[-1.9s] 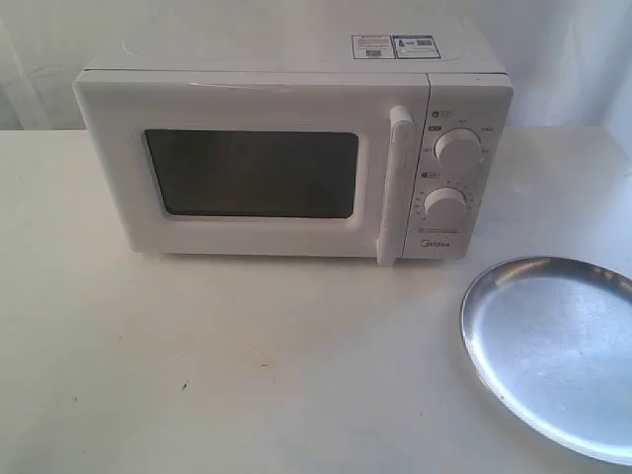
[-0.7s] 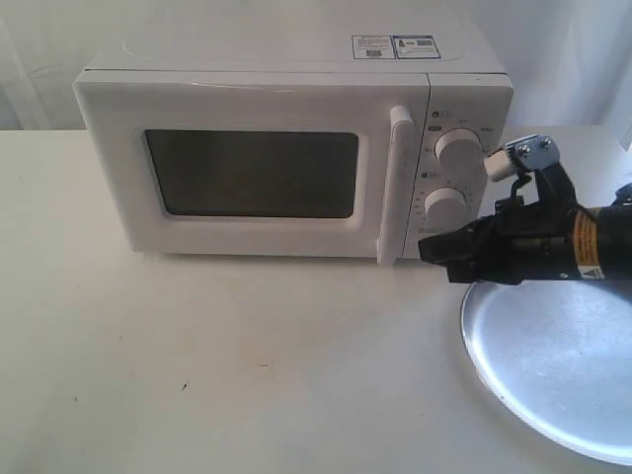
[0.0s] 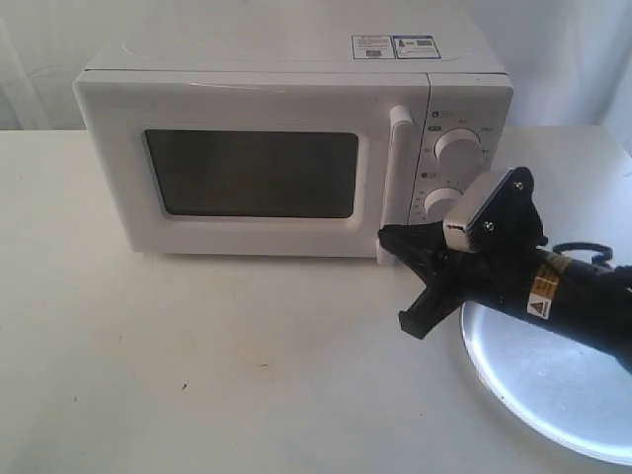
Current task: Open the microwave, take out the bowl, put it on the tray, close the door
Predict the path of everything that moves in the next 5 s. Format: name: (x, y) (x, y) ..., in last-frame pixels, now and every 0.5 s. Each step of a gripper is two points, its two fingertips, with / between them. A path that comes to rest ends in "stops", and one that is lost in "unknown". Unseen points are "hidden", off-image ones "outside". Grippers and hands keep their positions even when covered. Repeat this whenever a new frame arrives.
black robot gripper: (379, 237)/(385, 229) (398, 215)/(405, 209) (374, 215)/(426, 179) (370, 225)/(420, 187) (366, 235)/(415, 196) (367, 199)/(412, 178) (376, 183)/(410, 172) (358, 223)/(370, 215) (391, 233)/(433, 208) (346, 233)/(378, 199) (357, 217)/(391, 190)

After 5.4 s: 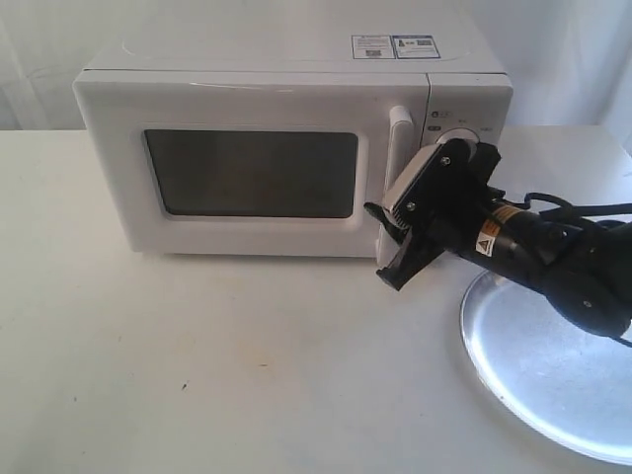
white microwave door: (255, 165) (248, 164) (246, 172) (248, 189) (252, 179) (254, 174) (243, 192) (205, 218) (61, 273) (63, 280) (68, 281)
black robot gripper: (365, 205)/(400, 184) (356, 200)/(395, 197) (348, 209)/(366, 197) (351, 239)/(376, 212) (358, 289)/(370, 264) outside outside (327, 173)/(340, 153) (159, 275)/(174, 252) (211, 176)/(219, 162) (237, 175)/(266, 154)

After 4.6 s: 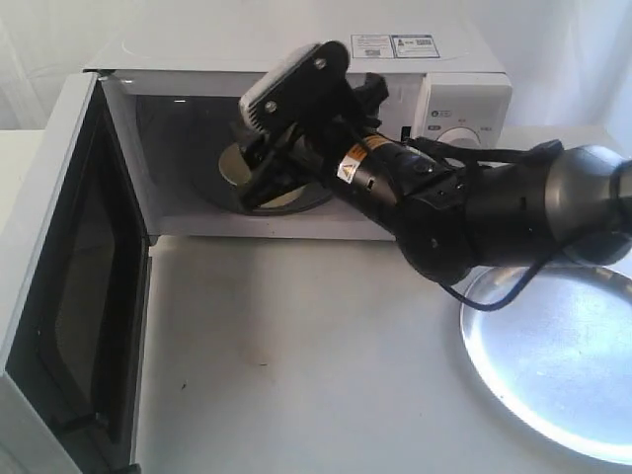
white microwave door: (69, 281) (67, 281) (67, 281) (67, 281) (67, 281) (67, 281) (67, 281) (178, 231) (249, 186) (255, 165) (254, 165)
cream bowl: (264, 173) (264, 171) hidden hidden (538, 320) stops
black robot gripper: (237, 140)/(243, 128) (237, 188)/(275, 163) (223, 174)/(242, 161) (358, 249)/(372, 242) (472, 322)/(486, 316) (212, 276)/(242, 252) outside outside (162, 229)/(172, 222) (219, 202)/(229, 197) outside

